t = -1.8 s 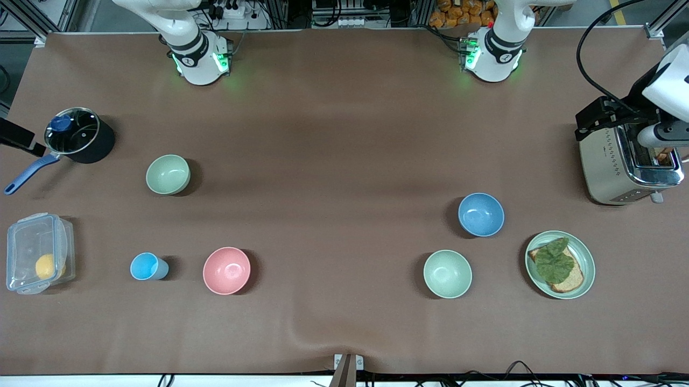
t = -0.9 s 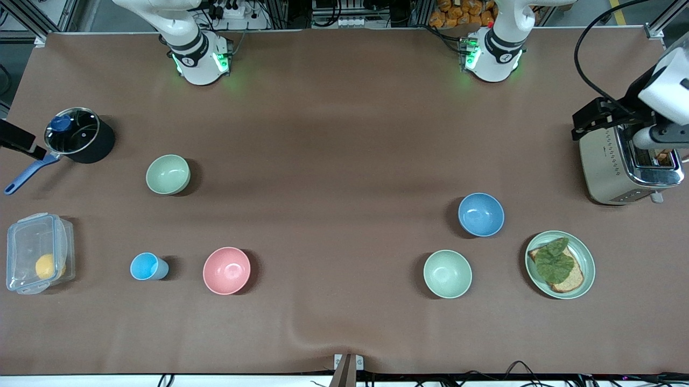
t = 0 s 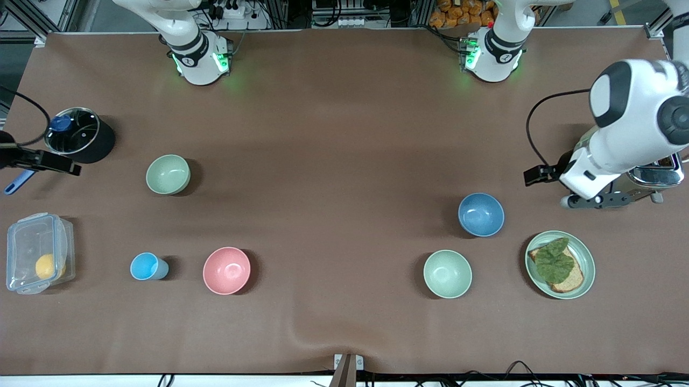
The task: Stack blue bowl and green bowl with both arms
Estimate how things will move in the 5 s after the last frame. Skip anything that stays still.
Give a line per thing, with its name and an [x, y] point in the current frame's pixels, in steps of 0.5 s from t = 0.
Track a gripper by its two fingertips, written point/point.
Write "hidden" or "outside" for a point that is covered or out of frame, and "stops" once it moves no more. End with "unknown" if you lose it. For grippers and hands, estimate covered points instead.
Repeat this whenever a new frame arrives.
green bowl: [168, 174] [168, 174] [168, 174] [168, 174] [169, 174] [172, 177] [178, 181] [209, 182] [257, 179] [297, 172] [323, 165]
blue bowl: [481, 215] [481, 215] [481, 215] [481, 215] [480, 216] [483, 219] [477, 221] [451, 210] [428, 196] [414, 188] [407, 186]
robot's left gripper: [527, 184]/[561, 182] [515, 194]/[546, 192] [491, 201]/[520, 200] [486, 210]/[514, 209] [489, 213]/[501, 212] [500, 221]/[502, 221] [500, 222]/[502, 222] [463, 210]/[465, 210] [447, 197]/[448, 197] [432, 184]/[434, 184] [424, 186]/[425, 186]
robot's right gripper: [41, 168]/[78, 171] [76, 175]/[107, 177] [106, 177]/[134, 179] [125, 178]/[152, 177] [143, 182]/[165, 181] [155, 183]/[157, 183] [155, 183]/[156, 183] [189, 182]/[191, 182] [240, 177]/[242, 177] [284, 167]/[285, 168] [307, 161]/[309, 161]

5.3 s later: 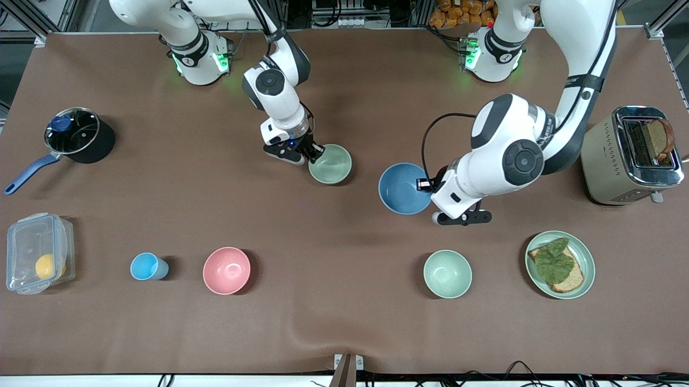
blue bowl: [406, 188] [396, 189] [363, 175] [343, 164] [337, 162] [332, 160] stops
robot's left gripper: [425, 189]/[426, 189] [420, 189]/[421, 188] [377, 171]/[379, 171] [359, 161]/[361, 161] [351, 158]/[352, 157] [347, 156]/[349, 156] [341, 156]/[351, 155] [348, 169]/[379, 166] [410, 189]/[447, 184] [495, 181]/[539, 176] [559, 142]/[605, 138]
robot's right gripper: [312, 161]/[314, 161] [306, 158]/[323, 168] [290, 164]/[307, 183] [294, 166]/[301, 190] [300, 165]/[306, 189] [301, 164]/[307, 188] [303, 162]/[310, 186] [300, 165]/[307, 188] [264, 179]/[273, 202] [213, 174]/[226, 198] [165, 168]/[181, 192]

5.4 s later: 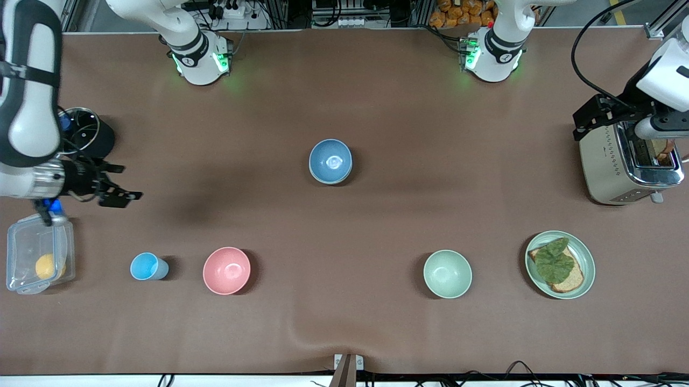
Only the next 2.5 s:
robot's left gripper: [576, 138]/[623, 137] [568, 128]/[615, 128] stops
robot's right gripper: [124, 170]/[140, 194] [63, 160]/[84, 179] [26, 137]/[58, 149] [30, 126]/[67, 136] [34, 128]/[72, 137] [32, 129]/[75, 137]

